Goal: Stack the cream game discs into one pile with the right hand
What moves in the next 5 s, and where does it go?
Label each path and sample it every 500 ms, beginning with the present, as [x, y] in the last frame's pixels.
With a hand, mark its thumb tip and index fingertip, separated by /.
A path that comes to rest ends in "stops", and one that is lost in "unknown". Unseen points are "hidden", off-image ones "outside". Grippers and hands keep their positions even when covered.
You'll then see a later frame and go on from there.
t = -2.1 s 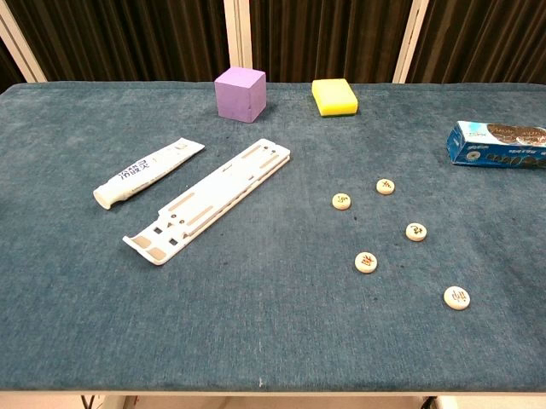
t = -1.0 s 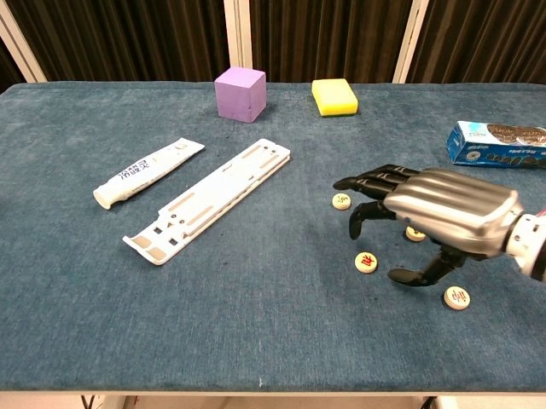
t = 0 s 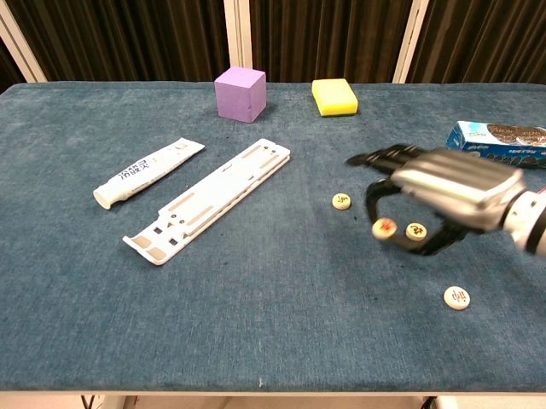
cream game disc: [384, 228] [415, 222] [418, 224] stops
cream game disc: [456, 297] [456, 297] [456, 297] [456, 297] [456, 297] [456, 297] [455, 289] [442, 249] [422, 218] [426, 219] [422, 222]
right robot hand: [391, 239]/[375, 221] [423, 232]/[406, 215] [426, 234]/[408, 217] [431, 230]/[410, 210] [458, 256]/[429, 229] [484, 307]/[451, 275] [467, 305]/[441, 278] [449, 261]/[430, 240] [428, 229]/[412, 210] [433, 228]/[417, 211] [430, 223]/[409, 204]

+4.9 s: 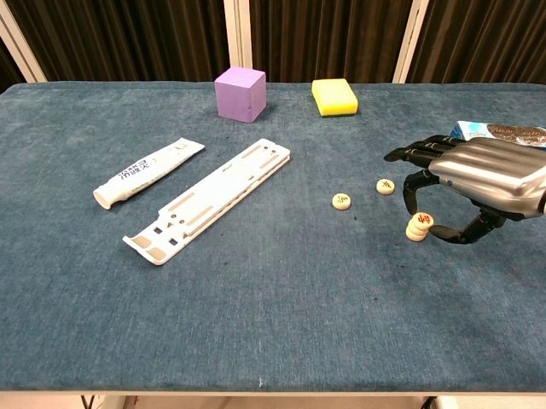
cream game disc: [341, 201] [341, 201] [341, 201] [341, 201] [350, 202] [404, 201] [432, 206] [428, 213] [424, 216] stops
right robot hand: [432, 229]/[413, 212] [418, 208]/[394, 185] [369, 202]/[344, 178] [354, 210]/[334, 191] [357, 210]/[346, 194] [412, 210]/[398, 192] [441, 216]/[426, 198] [438, 221]/[422, 203] [436, 216]/[417, 199] [431, 185]/[408, 165] [403, 188]/[385, 171]

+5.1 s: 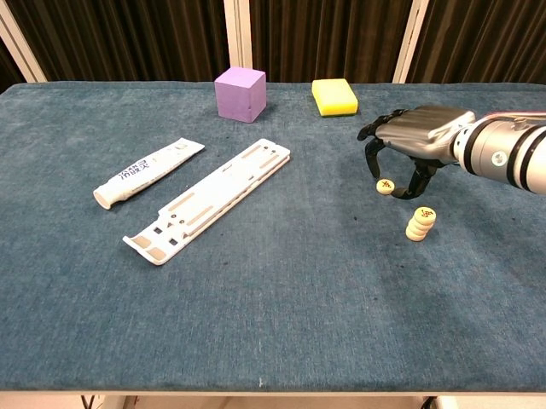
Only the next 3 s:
cream game disc: [385, 187] [392, 179] [418, 179] [440, 202] [432, 207] [427, 210] [427, 210]
right robot hand: [394, 193]/[377, 176] [401, 187]/[387, 171] [427, 188]/[413, 171] [449, 211]/[432, 193] [443, 215]/[426, 197] [447, 202]/[424, 179] [458, 183]/[427, 151]

